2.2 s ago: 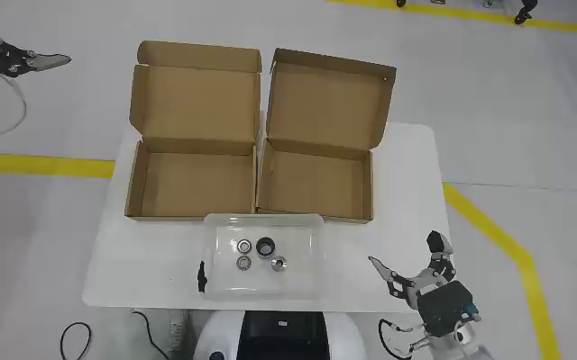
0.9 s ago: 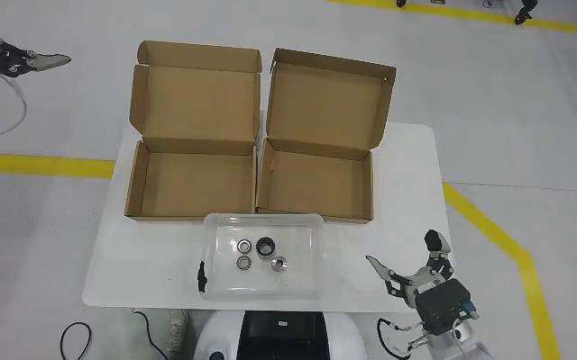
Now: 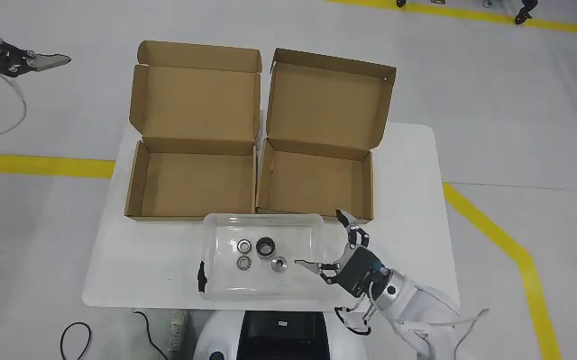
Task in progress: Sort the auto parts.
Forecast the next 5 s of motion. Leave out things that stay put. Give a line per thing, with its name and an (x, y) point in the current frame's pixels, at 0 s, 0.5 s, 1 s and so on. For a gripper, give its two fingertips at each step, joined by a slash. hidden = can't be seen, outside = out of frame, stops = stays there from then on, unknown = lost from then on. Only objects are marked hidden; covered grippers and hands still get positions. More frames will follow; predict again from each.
large dark splined sleeve: (265, 247) (265, 247) (265, 247) (265, 247) (265, 247) (265, 247) (265, 247) (265, 247) (263, 241) (255, 215) (262, 193)
robot's right gripper: (295, 265)/(337, 209) (291, 262)/(330, 205) (286, 264)/(322, 206) (264, 285)/(281, 221) (260, 286)/(273, 226) (260, 280)/(271, 229) (257, 274)/(266, 232) (258, 264)/(263, 240) (253, 253)/(259, 234) (242, 233)/(251, 211) (250, 195)/(264, 170)

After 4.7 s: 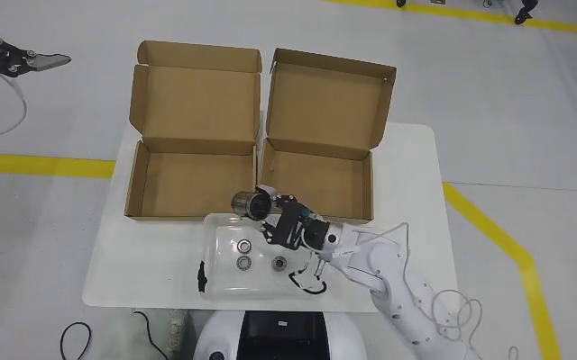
large dark splined sleeve: (252, 205) (268, 184) (285, 163) (284, 157) (281, 155) (291, 151) (298, 147) (296, 154) (294, 161) (291, 169) (288, 176)
robot's right gripper: (241, 219)/(252, 195) (255, 190)/(270, 164) (273, 179)/(290, 151) (272, 171)/(289, 142) (266, 171)/(283, 142) (282, 168)/(300, 136) (285, 165)/(302, 135) (285, 171)/(301, 149) (277, 175)/(291, 154) (280, 179)/(293, 161) (275, 185)/(286, 168)

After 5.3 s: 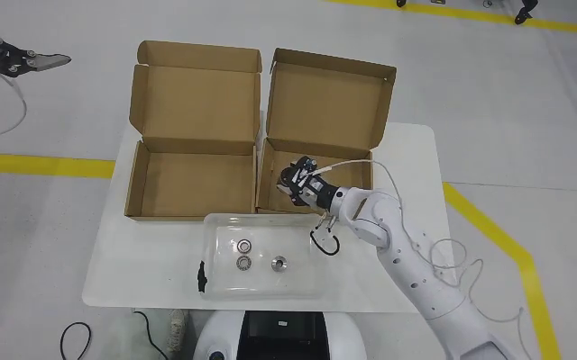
silver metal cylinder: (279, 264) (279, 264) (279, 264) (279, 264) (279, 264) (279, 264) hidden hidden hidden (279, 264) (267, 247)
robot's right gripper: (277, 187)/(287, 172) (276, 187)/(286, 172) (276, 185)/(286, 171) (274, 186)/(288, 167) (266, 199)/(293, 153) (261, 251)/(278, 194) (270, 278)/(282, 227) (276, 285)/(285, 238) (273, 284)/(281, 245) (275, 271)/(277, 259) (261, 255)/(263, 247)

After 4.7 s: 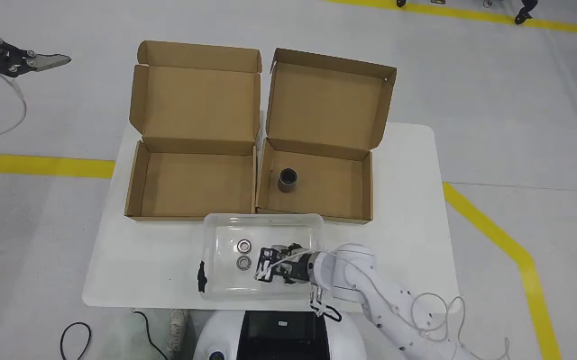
silver metal cylinder: (277, 261) (260, 238) (259, 193) (254, 153) (249, 144) (244, 154) (266, 163) (290, 171) (307, 178) (312, 182) (309, 183)
robot's right gripper: (273, 265)/(274, 258) (254, 246)/(256, 238) (251, 202)/(254, 192) (248, 162)/(252, 150) (238, 151)/(243, 134) (237, 169)/(241, 154) (255, 173)/(260, 163) (285, 174)/(290, 168) (304, 182)/(308, 177) (307, 187)/(311, 182) (301, 188)/(307, 182)

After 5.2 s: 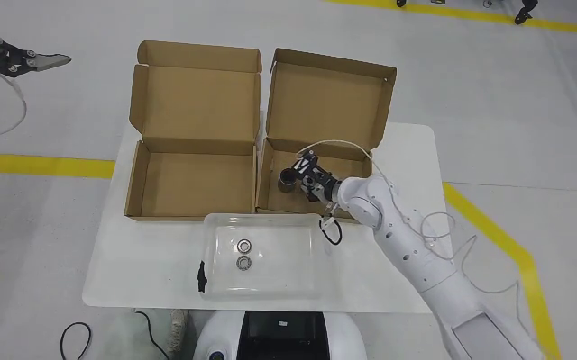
robot's right gripper: (298, 190)/(309, 179) (295, 183)/(308, 167) (255, 225)/(264, 198) (235, 245)/(242, 217) (232, 246)/(240, 215) (231, 249)/(239, 219) (230, 265)/(236, 238) (237, 264)/(244, 238) (235, 260)/(243, 234) (238, 257)/(248, 232) (237, 262)/(246, 235)

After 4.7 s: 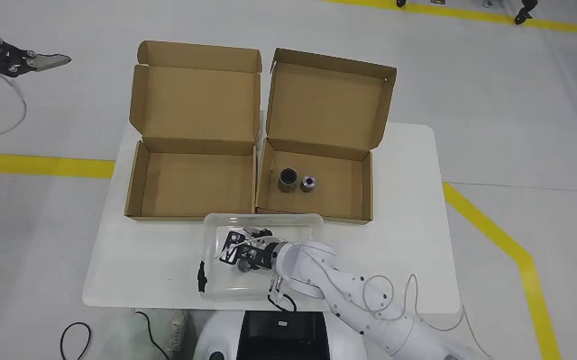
small metal gear ring: (244, 246) (243, 246) (239, 244) (230, 238) (222, 221) (215, 190) (186, 145) (170, 112) (173, 126) (185, 151) (196, 171)
robot's right gripper: (239, 258)/(249, 232) (236, 261)/(245, 236) (239, 247)/(241, 242) (222, 245)/(224, 240) (216, 228)/(218, 222) (209, 199)/(211, 191) (176, 160)/(177, 151) (163, 124)/(165, 113) (167, 134)/(169, 124) (180, 169)/(182, 162) (190, 181)/(191, 175)

